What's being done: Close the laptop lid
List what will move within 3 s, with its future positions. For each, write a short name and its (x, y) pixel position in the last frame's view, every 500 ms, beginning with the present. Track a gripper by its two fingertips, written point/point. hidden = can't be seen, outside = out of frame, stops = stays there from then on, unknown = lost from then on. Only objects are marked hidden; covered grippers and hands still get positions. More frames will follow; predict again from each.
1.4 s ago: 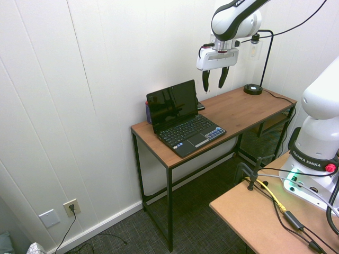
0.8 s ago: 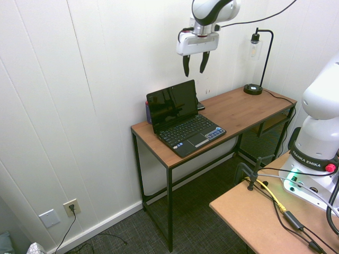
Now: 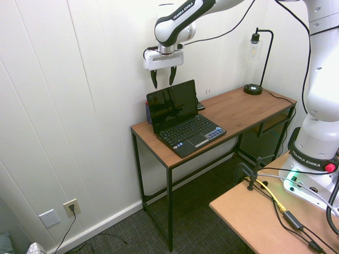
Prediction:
black laptop: (183, 120) (183, 120) (183, 120) (183, 120) (184, 121) (187, 127) (190, 133)
robot gripper: (156, 88)/(171, 85) (159, 93)/(170, 90) (162, 93)/(167, 92) (165, 95)/(166, 94) (170, 100)/(172, 99) (180, 114)/(182, 113) (190, 128)/(191, 127)

